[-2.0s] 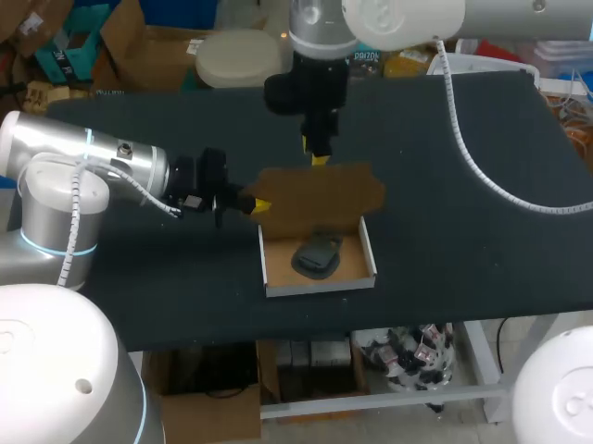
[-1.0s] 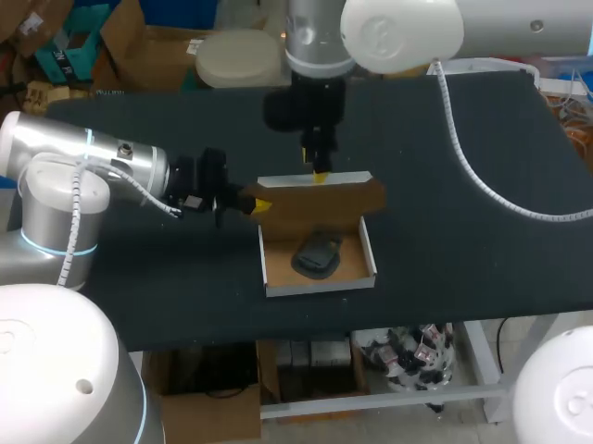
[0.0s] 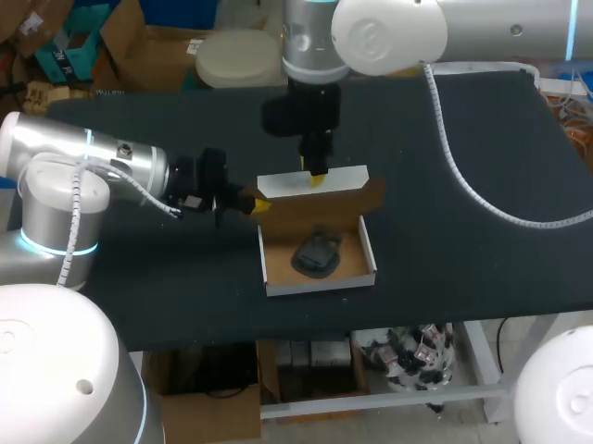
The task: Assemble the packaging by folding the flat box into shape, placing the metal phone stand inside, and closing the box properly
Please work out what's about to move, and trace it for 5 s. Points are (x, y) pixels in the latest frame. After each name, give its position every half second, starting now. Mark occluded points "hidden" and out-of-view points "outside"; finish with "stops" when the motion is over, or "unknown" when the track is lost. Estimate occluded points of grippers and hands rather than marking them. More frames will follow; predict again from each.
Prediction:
white cardboard box: (317, 234) (317, 232) (317, 234) (317, 234) (318, 236) (318, 244) (319, 250) (319, 253) stops
robot's left gripper: (262, 201) (262, 202) (263, 201) (263, 201) (263, 203) (263, 215) (265, 221) (265, 222) (265, 230) (267, 234) (267, 234)
robot's right gripper: (311, 171) (310, 171) (312, 160) (324, 137) (331, 141) (338, 145) (347, 150) (346, 150) (362, 158) (366, 164) (369, 177)

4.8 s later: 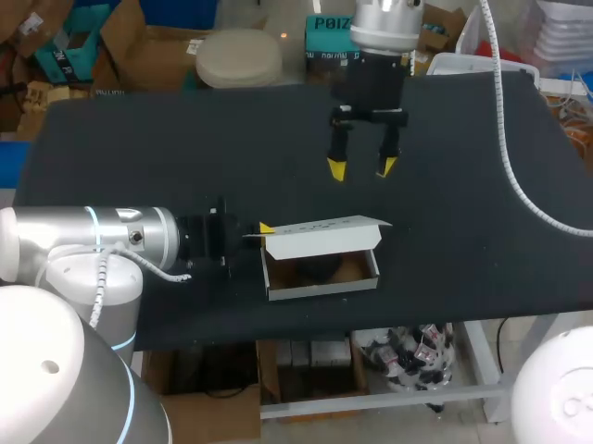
robot's left gripper: (267, 234) (267, 234) (267, 235) (267, 235) (268, 241) (269, 244) (267, 246) (263, 248) (254, 251) (231, 253) (216, 253)
robot's right gripper: (364, 171) (371, 186) (375, 203) (374, 212) (376, 217) (373, 222) (374, 225) (375, 226) (374, 226) (375, 227) (377, 231)

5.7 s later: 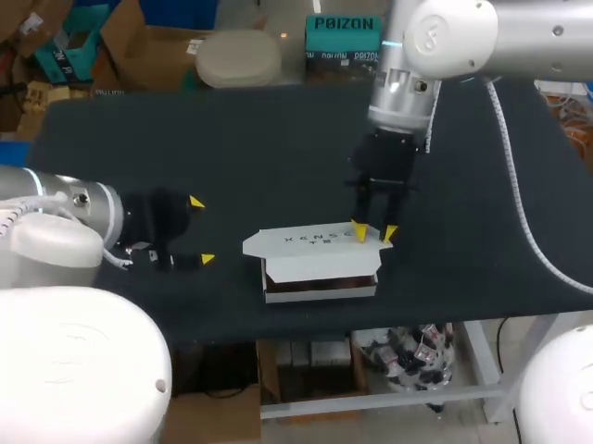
robot's left gripper: (200, 231) (204, 212) (210, 202) (222, 189) (226, 186) (230, 193) (245, 205) (253, 220) (256, 232) (260, 241) (262, 249)
robot's right gripper: (376, 236) (376, 239) (376, 238) (377, 240) (378, 241) (379, 242) (377, 245) (377, 245) (378, 246) (380, 249) (380, 251)

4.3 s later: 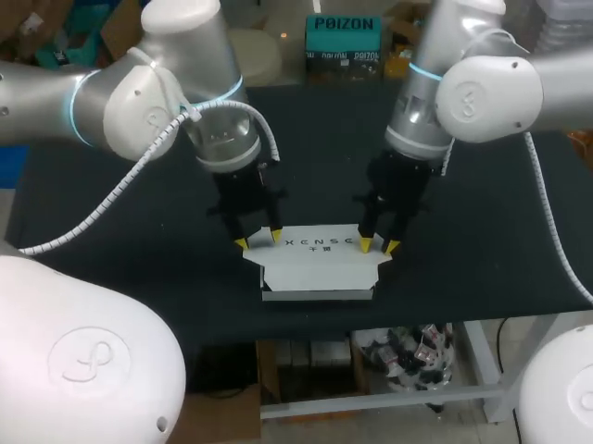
robot's left gripper: (258, 237) (261, 246) (263, 251) (265, 253) stops

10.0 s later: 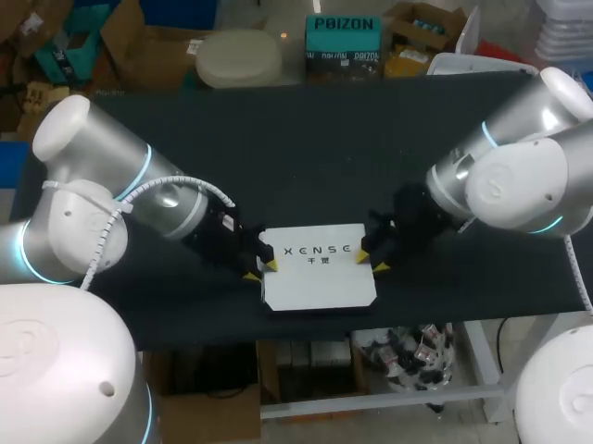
white cardboard box: (317, 266) (317, 266) (317, 267) (318, 267) (320, 266) (320, 264) (320, 262) (320, 259) (320, 257) stops
robot's left gripper: (262, 269) (262, 269) (263, 269) (264, 269) (267, 268) (267, 265) (267, 262) (266, 257) (266, 251) stops
robot's right gripper: (371, 263) (371, 263) (370, 263) (370, 265) (371, 259) (371, 254) (371, 251) (370, 246) (369, 243) stops

